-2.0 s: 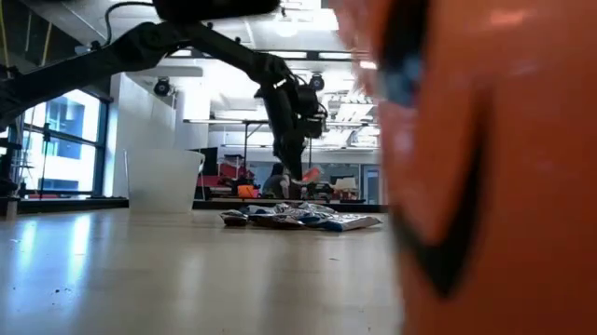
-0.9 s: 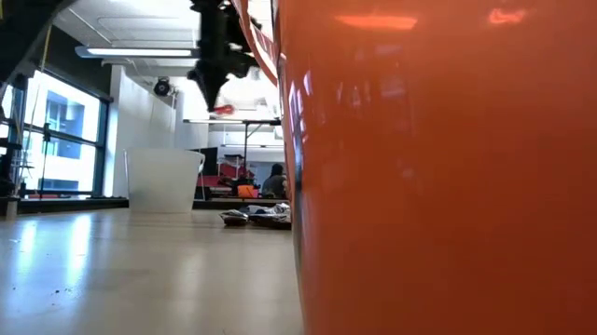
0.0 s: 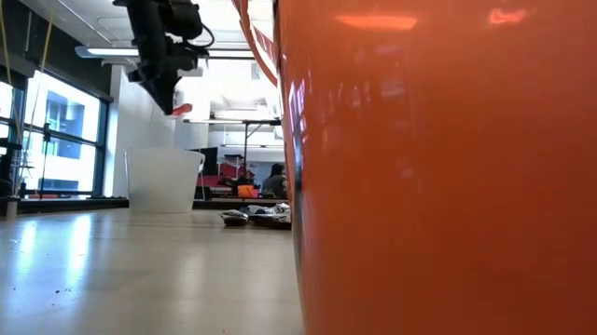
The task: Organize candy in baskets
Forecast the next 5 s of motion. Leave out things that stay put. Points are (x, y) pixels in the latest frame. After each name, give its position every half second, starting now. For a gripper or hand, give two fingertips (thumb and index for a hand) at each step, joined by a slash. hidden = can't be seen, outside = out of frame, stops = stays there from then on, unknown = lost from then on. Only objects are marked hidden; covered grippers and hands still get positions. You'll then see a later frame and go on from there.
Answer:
red wrapped candy: (181, 110) (196, 101) (195, 109) (195, 110) (191, 114) (181, 128) hidden hidden hidden hidden hidden
robot's left gripper: (170, 114)/(170, 114) (185, 108)/(185, 108) (185, 115)/(185, 115) (185, 115)/(185, 115) (177, 117)/(177, 117) (164, 137)/(166, 137) (193, 134)/(199, 131) (253, 148)/(258, 143) (298, 150)/(302, 145) (287, 172)/(286, 174) (288, 186)/(287, 189)

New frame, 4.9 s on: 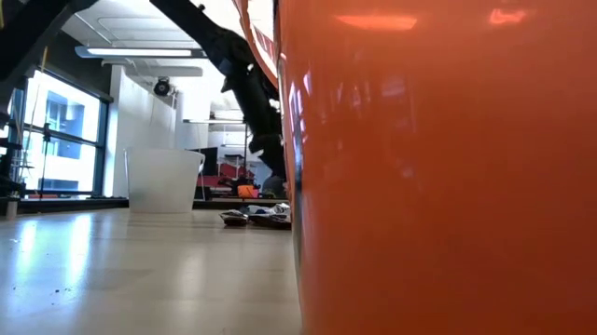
robot's left gripper: (290, 178)/(289, 181) (290, 197)/(288, 200) (292, 200)/(291, 203) (292, 203)/(291, 204) (284, 205)/(284, 205) (282, 202)/(282, 202) (275, 162)/(275, 162) (283, 120)/(283, 119) (326, 59)/(327, 57) outside outside

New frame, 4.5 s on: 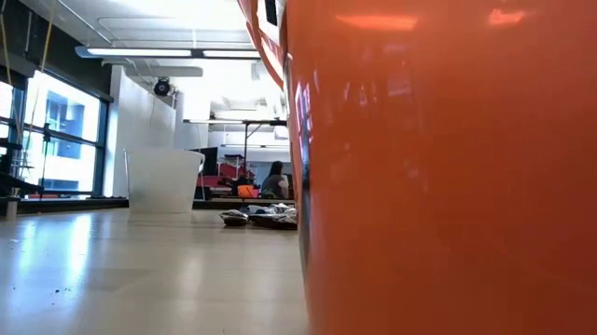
robot's left gripper: outside outside outside outside outside outside outside outside (320, 20)/outside (301, 76)/(303, 63) (293, 96)/(294, 87)

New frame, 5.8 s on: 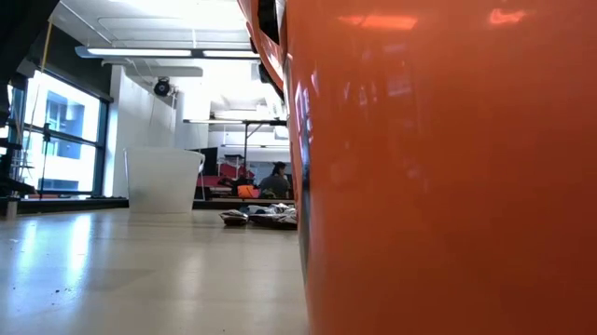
white and blue bag: hidden hidden (52, 115) (125, 121) (178, 127) (213, 129) (211, 127) (191, 122) (185, 120) (179, 119) (180, 120)
hand on the left: outside outside (52, 113)/(64, 122) (132, 122)/(141, 130) (186, 129)/(193, 135) (214, 130)/(221, 136) (209, 128)/(217, 133) (188, 125)/(196, 129) (182, 123)/(190, 128) stops
hand on the right: outside outside (86, 183)/(94, 188) (168, 151)/(167, 160) (224, 159)/(223, 172) (267, 196)/(274, 200) (264, 156)/(270, 164) (229, 202)/(236, 205) (246, 183)/(254, 187) (263, 164)/(272, 169) (254, 190)/(263, 197)
robot's left gripper: (287, 101)/(288, 93) (286, 99)/(285, 91) (283, 101)/(281, 94) (293, 114)/(294, 109) (296, 149)/(299, 146) (283, 157)/(286, 154) (270, 160)/(272, 157) (274, 170)/(275, 169) (268, 184)/(269, 183) (276, 183)/(276, 182) (280, 190)/(279, 189)

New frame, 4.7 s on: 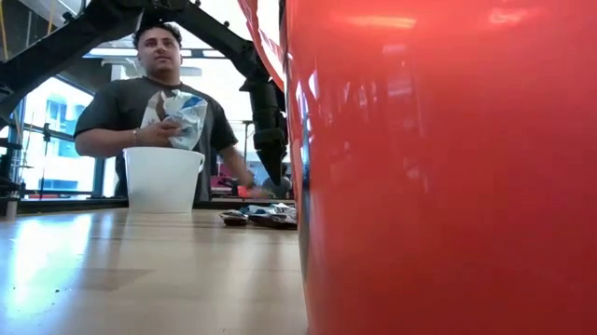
orange pumpkin bucket: (444, 163) (444, 163) (444, 163) (448, 163) (452, 163) (467, 162) stops
white and blue bag: (175, 118) (183, 121) (174, 118) (171, 118) (170, 120) (197, 128) (212, 136) (220, 139) (226, 140) (220, 137) (194, 127)
hand on the left: (173, 120)/(182, 126) (180, 124)/(189, 129) (170, 122)/(178, 127) (168, 122)/(176, 127) (167, 124)/(175, 129) (200, 132)/(207, 138) (214, 138)/(221, 143) (219, 139)/(227, 144) (227, 141)/(236, 146) (220, 139)/(229, 143) (192, 130)/(200, 135)
hand on the right: (261, 193)/(272, 195) (249, 188)/(257, 197) (166, 63)/(161, 52) (217, 132)/(219, 129) (245, 196)/(254, 199) (233, 201)/(241, 204) (236, 203)/(243, 206) (243, 203)/(249, 206) (235, 204)/(242, 207) stops
robot's left gripper: (279, 185)/(278, 184) (280, 190)/(279, 189) (282, 189)/(282, 189) (286, 189)/(286, 188) (288, 188)/(287, 188) (294, 181)/(293, 181) (291, 180)/(290, 179) (285, 181)/(285, 180) (286, 181)/(287, 180) (285, 181)/(286, 180) (280, 182)/(281, 180)

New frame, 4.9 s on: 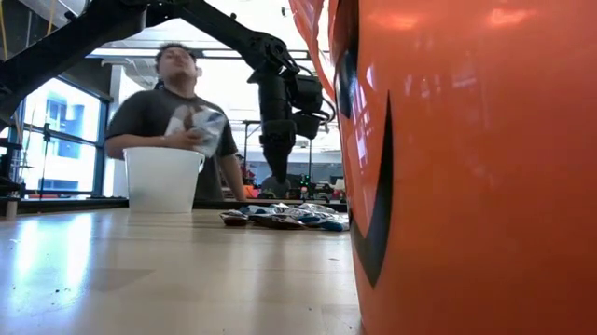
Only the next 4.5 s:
white and blue bag: (197, 128) (182, 124) (188, 124) (198, 126) (201, 126) (198, 126) (193, 125) (187, 122) (183, 120) (167, 119)
hand on the left: (195, 131)/(203, 136) (179, 128)/(188, 131) (183, 128)/(192, 131) (197, 126)/(205, 130) (199, 127)/(209, 131) (195, 126)/(203, 130) (188, 127)/(197, 130) (182, 123)/(191, 127) (176, 122)/(187, 124) (154, 122)/(164, 126)
hand on the right: (240, 204)/(246, 207) (220, 198)/(230, 202) (243, 202)/(250, 205) (237, 203)/(244, 206) (240, 205)/(246, 207) (241, 205)/(247, 207) (241, 189)/(248, 191) (229, 115)/(234, 113) (200, 73)/(192, 71) (236, 105)/(252, 100)
robot's left gripper: (281, 182)/(282, 180) (280, 182)/(280, 180) (274, 178)/(274, 176) (286, 163)/(282, 159) (278, 166)/(276, 164) (299, 155)/(298, 153) stops

